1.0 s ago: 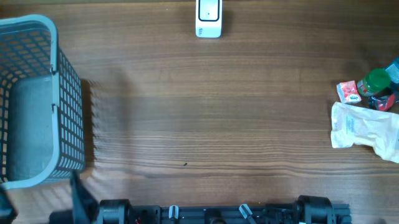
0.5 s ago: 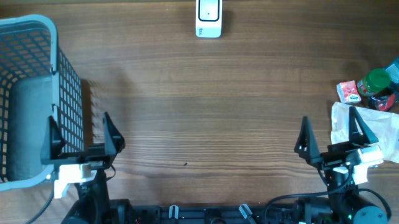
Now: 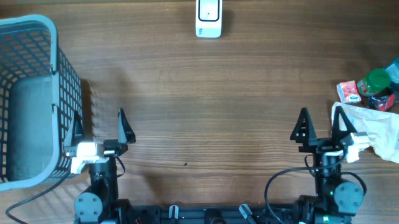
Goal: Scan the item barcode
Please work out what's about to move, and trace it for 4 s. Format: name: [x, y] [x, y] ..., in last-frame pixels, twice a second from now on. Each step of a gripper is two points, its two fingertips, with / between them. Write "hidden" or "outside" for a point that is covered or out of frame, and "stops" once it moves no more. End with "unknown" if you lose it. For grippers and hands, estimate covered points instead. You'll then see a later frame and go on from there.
robot's left gripper: [77, 111]/[117, 108] [91, 118]/[126, 114] [95, 122]/[129, 117] stops
robot's right gripper: [304, 108]/[336, 106] [295, 112]/[323, 114] [294, 112]/[321, 115] [288, 113]/[316, 114] [285, 114]/[313, 114] [288, 114]/[322, 113] [286, 115]/[321, 112] stops

